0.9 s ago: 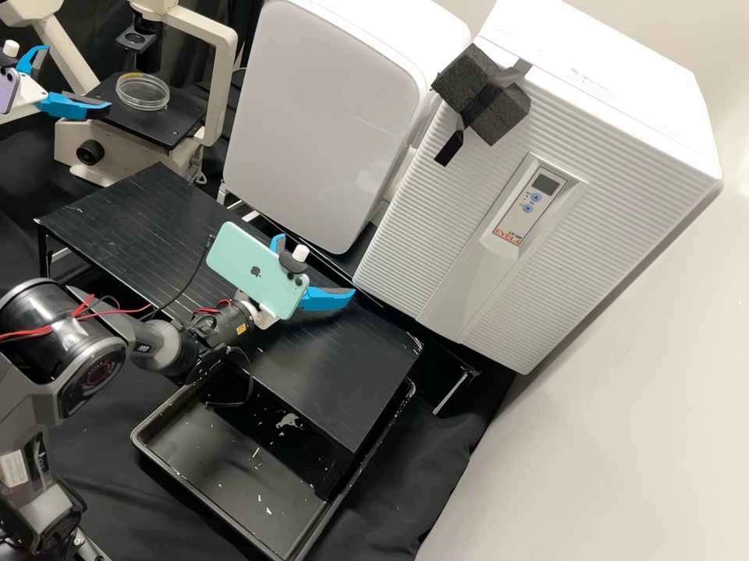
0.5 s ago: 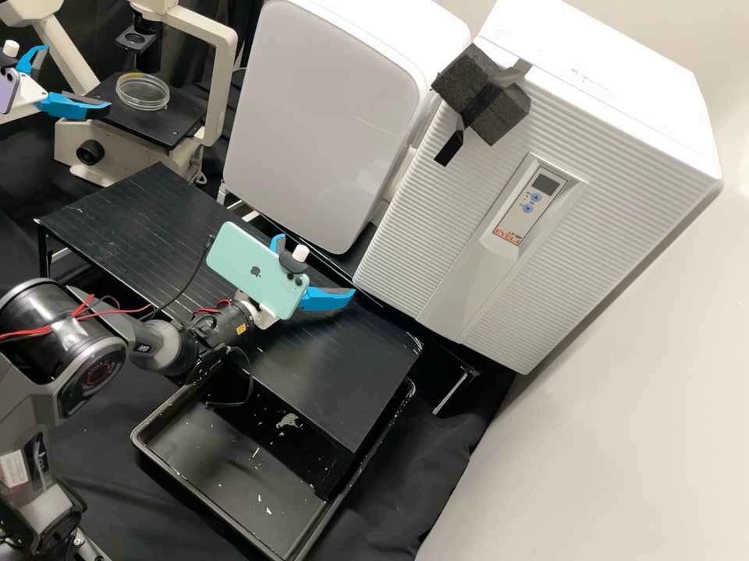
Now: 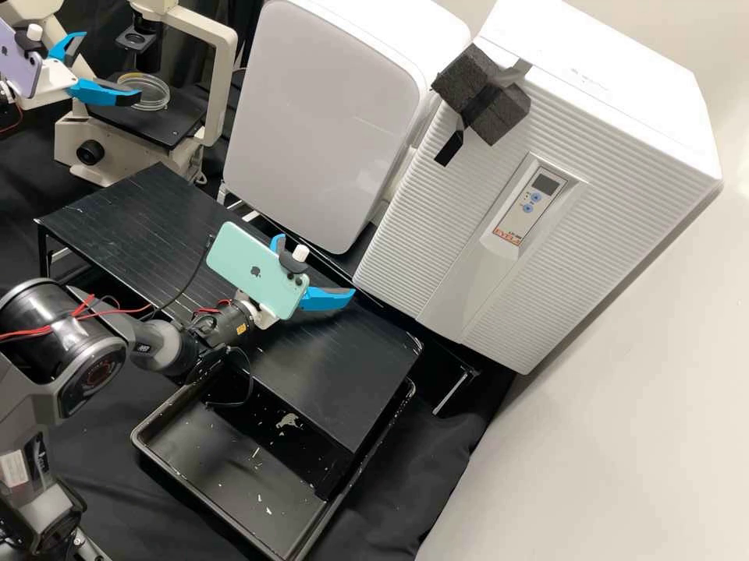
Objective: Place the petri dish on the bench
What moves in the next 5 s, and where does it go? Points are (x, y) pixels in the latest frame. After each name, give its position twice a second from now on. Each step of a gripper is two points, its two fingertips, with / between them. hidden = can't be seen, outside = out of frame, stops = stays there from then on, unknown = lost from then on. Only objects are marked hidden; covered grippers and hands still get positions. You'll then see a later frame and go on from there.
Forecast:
clear petri dish: (143, 91) (143, 91) (143, 91) (143, 91) (143, 91) (143, 89) (140, 85) (139, 84) (131, 94) (153, 113) (173, 182)
left gripper: (142, 94)/(87, 34) (154, 111)/(104, 55) (162, 109)/(110, 60) (165, 107)/(113, 60) (165, 106)/(114, 60) (163, 103)/(118, 61) (157, 97)/(122, 63) (156, 95)/(124, 63) (146, 104)/(115, 71) (163, 125)/(140, 88) (169, 202)/(174, 151)

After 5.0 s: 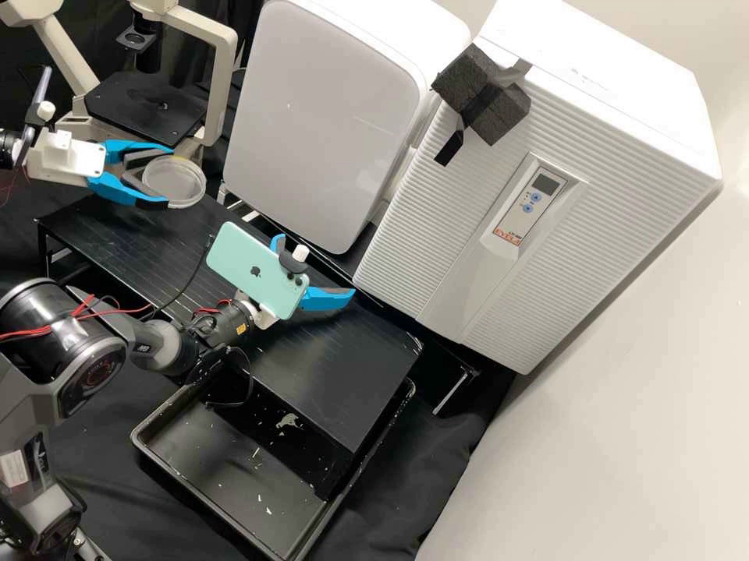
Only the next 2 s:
clear petri dish: (173, 182) (202, 227) (213, 251) (218, 261) (219, 262)
left gripper: (169, 202)/(174, 151) (191, 245)/(211, 196) (202, 270)/(226, 224) (206, 279)/(233, 233) (207, 278)/(235, 231)

